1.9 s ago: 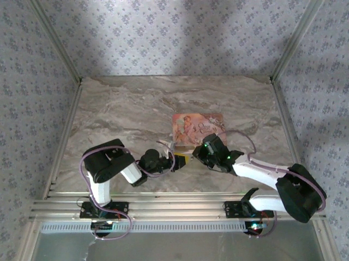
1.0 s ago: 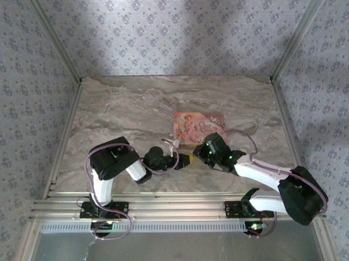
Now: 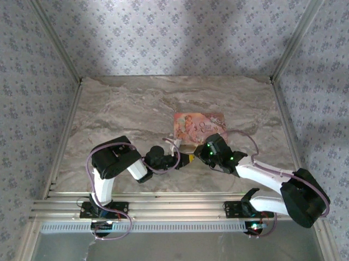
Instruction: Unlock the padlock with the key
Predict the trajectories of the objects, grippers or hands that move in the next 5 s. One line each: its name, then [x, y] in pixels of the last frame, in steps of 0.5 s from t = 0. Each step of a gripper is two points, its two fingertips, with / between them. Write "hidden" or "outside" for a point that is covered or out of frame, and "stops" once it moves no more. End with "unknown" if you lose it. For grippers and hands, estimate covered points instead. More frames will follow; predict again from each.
robot's left gripper: [193, 157]/[193, 157] [193, 156]/[194, 156] [198, 159]/[198, 159] [198, 161]/[198, 161] [199, 162]/[199, 162] [198, 162]/[198, 162] [198, 162]/[198, 162] [197, 160]/[197, 160] [196, 156]/[196, 157] [198, 154]/[198, 155] [199, 154]/[199, 154]
robot's right gripper: [196, 152]/[198, 154] [196, 152]/[198, 154] [200, 154]/[202, 156] [199, 155]/[201, 157] [195, 152]/[203, 159] [198, 152]/[205, 159] [198, 154]/[205, 160] [199, 153]/[206, 160] [201, 151]/[208, 159] stops

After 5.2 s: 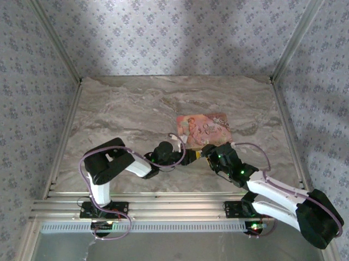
pink storybook-style box: [204, 133] [203, 132] [203, 132] [204, 131] [206, 133] [204, 135] [203, 136] [202, 135] [201, 134] [198, 131] [193, 130]
robot's left gripper: [199, 154]/[199, 154] [199, 153]/[199, 153] [200, 153]/[200, 153] [200, 155]/[200, 155] [200, 156]/[202, 157] [191, 153]/[194, 154] [180, 152]/[183, 153] [180, 155]/[182, 155] [177, 150]/[180, 150] [168, 153]/[171, 153] [154, 161]/[160, 160]
robot's right gripper: [203, 149]/[207, 156] [202, 149]/[205, 156] [201, 149]/[203, 154] [202, 150]/[204, 153] [206, 154]/[208, 157] [202, 155]/[205, 157] [201, 160]/[205, 161] [201, 159]/[205, 158] [199, 157]/[202, 154] [195, 152]/[196, 148] [184, 149]/[185, 146]

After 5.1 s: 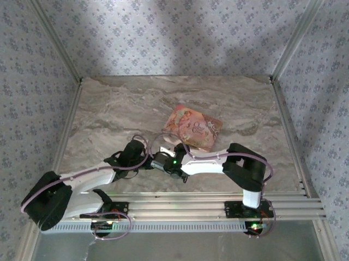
pink storybook-style box: [193, 129] [193, 129] [191, 128] [189, 125] [190, 122] [188, 125] [185, 127] [183, 129] [182, 129] stops
robot's left gripper: [152, 160]/[159, 159] [143, 148]/[153, 147] [137, 144]/[144, 141] [141, 134]/[148, 130] [139, 135]/[146, 131] [138, 135]/[145, 132] [139, 136]/[146, 133] [139, 138]/[146, 135] [139, 139]/[146, 136] [139, 139]/[146, 136] [141, 136]/[148, 133]
robot's right gripper: [184, 149]/[184, 146] [185, 149]/[186, 145] [182, 147]/[182, 143] [177, 143]/[177, 139] [180, 137]/[182, 134] [186, 144]/[189, 141] [182, 149]/[184, 146] [179, 152]/[180, 148] [175, 153]/[177, 149] [174, 151]/[175, 147] [176, 147]/[178, 144]

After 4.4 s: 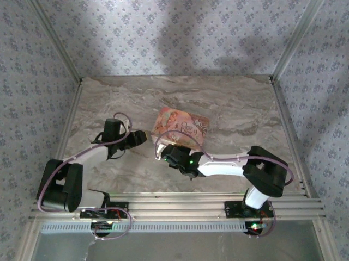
pink storybook-style box: [181, 129] [180, 128] [180, 127] [179, 126] [177, 123] [175, 123] [175, 121] [173, 119] [171, 118] stops
robot's right gripper: [174, 152]/[176, 148] [176, 148]/[178, 144] [175, 145]/[177, 141] [175, 146]/[176, 142] [171, 144]/[172, 140] [168, 143]/[169, 140] [167, 139]/[169, 135] [170, 137]/[171, 133] [165, 138]/[166, 134] [163, 134]/[164, 130] [166, 133]/[167, 130]

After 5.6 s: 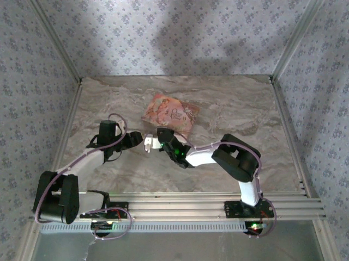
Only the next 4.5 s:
robot's left gripper: [135, 140]/[142, 137] [133, 140]/[141, 137] [126, 140]/[135, 137] [131, 139]/[140, 136] [134, 135]/[145, 132] [110, 115]/[129, 112] [98, 130]/[118, 128] [102, 137]/[121, 136] [101, 128]/[120, 127] [99, 124]/[117, 123]
robot's right gripper: [159, 131]/[159, 128] [155, 132]/[156, 129] [181, 105]/[184, 103] [224, 130]/[227, 130] [220, 127]/[231, 130] [231, 117]/[252, 121] [240, 136]/[260, 141] [239, 124]/[259, 128] [237, 121]/[256, 124] [237, 122]/[256, 124]

